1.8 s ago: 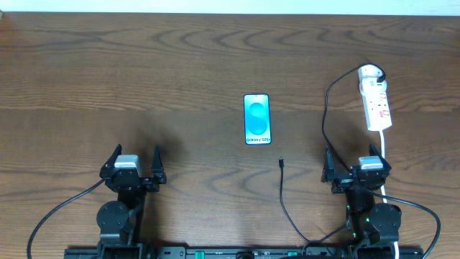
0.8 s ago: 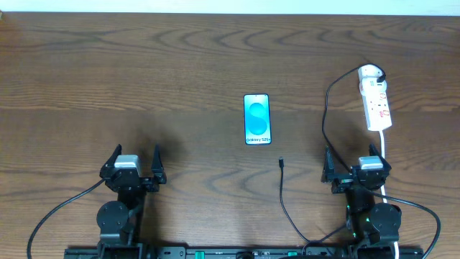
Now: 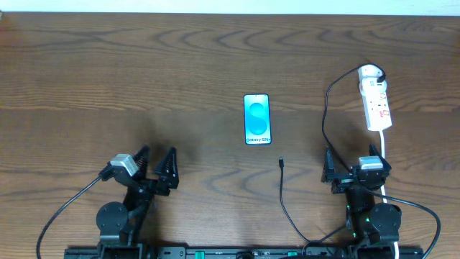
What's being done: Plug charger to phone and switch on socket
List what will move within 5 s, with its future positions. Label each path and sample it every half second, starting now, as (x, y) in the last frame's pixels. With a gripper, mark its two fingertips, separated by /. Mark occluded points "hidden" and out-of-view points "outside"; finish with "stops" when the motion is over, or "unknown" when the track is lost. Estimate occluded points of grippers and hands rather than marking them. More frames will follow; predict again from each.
robot's left gripper: (146, 148)/(172, 149) (153, 141)/(174, 147) (150, 147)/(177, 139) (181, 149)/(205, 138) (192, 128)/(226, 126) (216, 110)/(247, 108) (233, 114)/(262, 111) (243, 113)/(272, 112) (242, 111)/(270, 112) (246, 115)/(274, 116) (243, 115)/(271, 116)

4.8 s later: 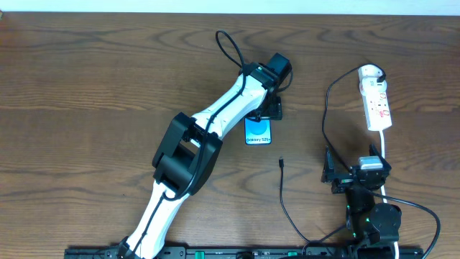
blue-screen smartphone: (257, 119) (257, 119) (257, 119) (257, 119) (257, 119) (257, 119) (257, 120) (258, 122) (263, 119) (261, 110) (256, 87)
robot's left gripper: (243, 115)/(271, 116) (246, 116)/(273, 117) (244, 119)/(271, 120) (242, 116)/(270, 117) (244, 118)/(272, 119) (246, 118)/(270, 119) (246, 118)/(270, 119) (248, 123)/(272, 123) (253, 120)/(278, 117) (256, 113)/(277, 100) (251, 95)/(262, 73)

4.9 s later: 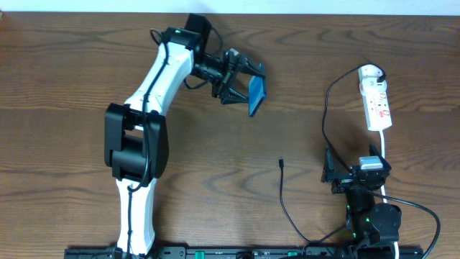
blue-screen smartphone: (257, 90) (251, 78) (249, 76) (241, 69) (236, 65) stops
robot's left gripper: (251, 98)/(265, 77) (247, 87)/(254, 62) (246, 87)/(252, 60) (237, 79)/(244, 54) (234, 76)/(238, 49) stops
robot's right gripper: (328, 148)/(368, 144) (328, 148)/(368, 144) (328, 148)/(368, 144) (328, 148)/(368, 144) (327, 146)/(369, 142) (309, 161)/(345, 137) (297, 132)/(329, 95) (277, 129)/(288, 111) (303, 113)/(334, 121) (285, 126)/(318, 131) (265, 98)/(294, 98)

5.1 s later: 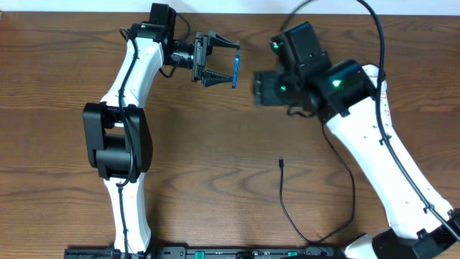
blue-screen smartphone: (236, 65) hidden hidden hidden hidden hidden hidden hidden hidden (252, 69) (251, 69)
robot's right gripper: (252, 88)/(280, 86) (219, 79)/(253, 80) (222, 67)/(248, 70) (223, 62)/(244, 65) (228, 59)/(247, 62) (228, 61)/(242, 63) (230, 62)/(238, 63) (236, 63)/(236, 63) (241, 61)/(241, 61) (261, 54)/(261, 54) (257, 63)/(257, 63)

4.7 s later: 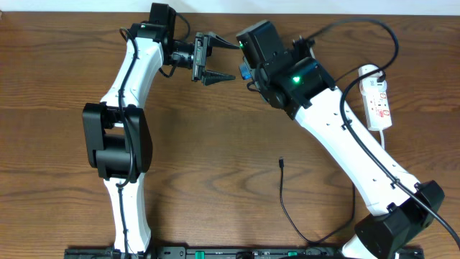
blue-screen smartphone: (252, 69) (250, 68) (249, 68) (248, 67) (247, 67) (246, 67) (246, 67) (242, 71) (239, 73) stops
robot's left gripper: (234, 75)/(238, 49) (238, 74)/(242, 52) (244, 75)/(248, 56) (245, 71)/(247, 61) (245, 66)/(246, 64) (246, 66)/(246, 64) (244, 65)/(244, 64) (241, 67)/(241, 66) (236, 71)/(236, 70) stops
robot's right gripper: (261, 67)/(261, 67) (256, 60)/(256, 60) (254, 63)/(254, 63) (255, 64)/(255, 64) (252, 66)/(252, 66) (253, 41)/(262, 78) (299, 52)/(335, 77) (294, 114)/(328, 120) (284, 147)/(303, 149) (278, 165)/(292, 168) (277, 168)/(288, 171)

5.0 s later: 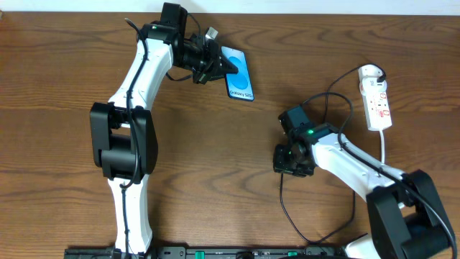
blue-screen smartphone: (238, 73) (238, 73) (238, 73) (238, 73) (244, 64) (249, 44) (253, 34) (257, 32) (262, 31) (258, 28) (265, 35)
black charger cable plug: hidden hidden hidden hidden hidden (249, 119) (252, 113) (258, 105) (264, 96) (269, 85) (269, 83)
robot's left gripper: (236, 71)/(236, 71) (236, 71)/(236, 71) (236, 71)/(236, 71) (236, 71)/(236, 71) (245, 56)/(245, 55) (248, 42)/(249, 41) (250, 26)/(250, 26) (254, 27)/(254, 26) (263, 30)/(264, 29) (258, 26)/(258, 26) (264, 32)/(264, 31)
robot's right gripper: (277, 168)/(288, 171) (278, 170)/(284, 172) (279, 171)/(283, 171) (281, 171)/(282, 171) (271, 164)/(271, 164) (256, 138)/(256, 138) (251, 116)/(251, 116) (254, 105)/(254, 105) (261, 105)/(261, 105) (267, 96)/(267, 96) (266, 94)/(266, 94)

